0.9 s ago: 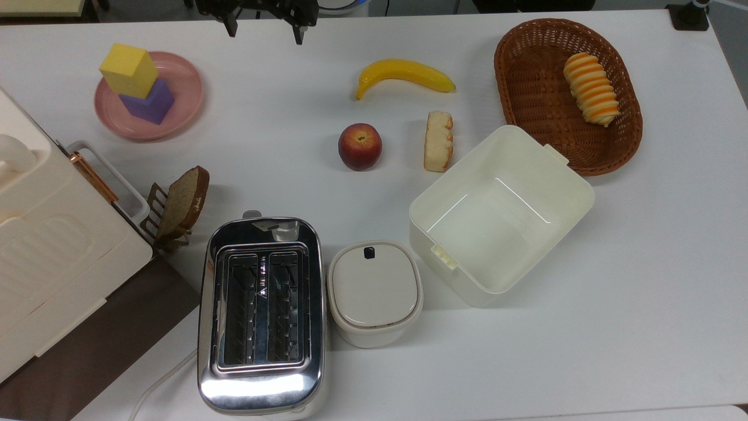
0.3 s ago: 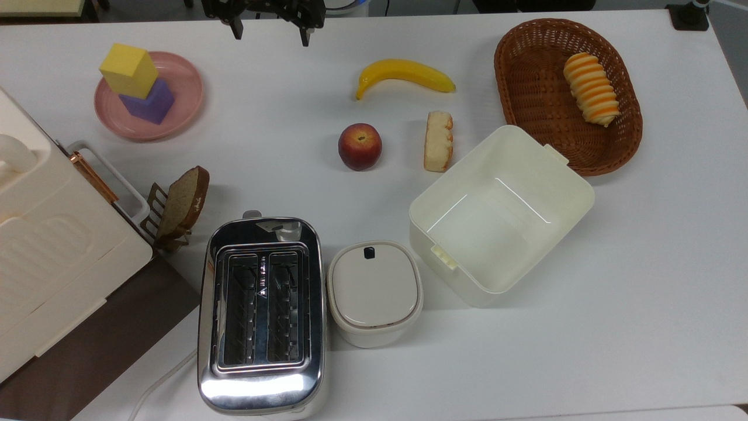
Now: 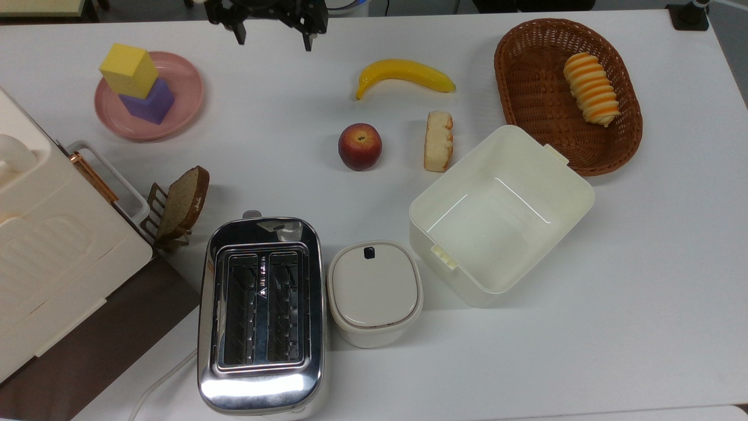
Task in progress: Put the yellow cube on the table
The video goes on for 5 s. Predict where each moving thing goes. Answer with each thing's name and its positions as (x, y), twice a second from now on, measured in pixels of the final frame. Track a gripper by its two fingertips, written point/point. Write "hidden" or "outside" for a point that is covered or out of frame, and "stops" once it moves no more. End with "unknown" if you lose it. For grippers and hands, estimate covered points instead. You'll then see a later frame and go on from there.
yellow cube: (129, 71) (129, 71) (129, 71) (129, 71) (129, 71) (129, 71) (129, 71) (129, 71) (131, 73) (157, 81) (242, 107)
gripper: (243, 38)/(305, 44) (297, 90)/(353, 90) (320, 122)/(371, 119) (324, 133)/(374, 129) (320, 133)/(371, 129) (207, 92)/(264, 102) (100, 48)/(157, 65) (99, 46)/(154, 58) (104, 61)/(155, 72) (124, 68)/(156, 75) (232, 103)/(263, 108)

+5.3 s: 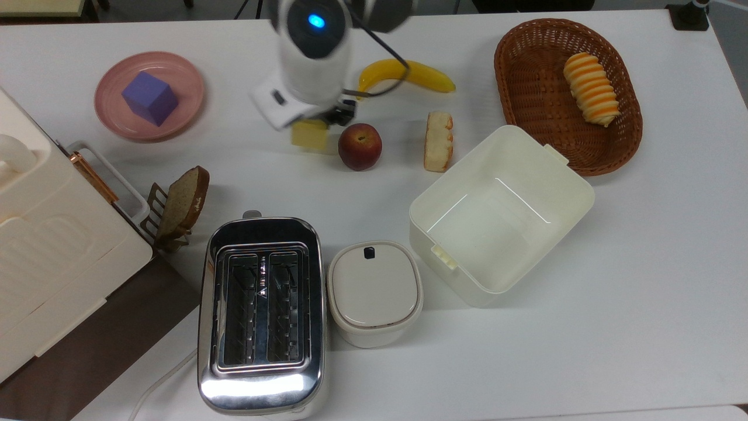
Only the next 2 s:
yellow cube: (311, 127) (330, 139) (335, 143) stops
red apple: (360, 146) (381, 151) (394, 154) stops
gripper: (294, 118)/(325, 123) (310, 136)/(358, 147) (285, 102)/(341, 113) (203, 13)/(268, 17) unknown

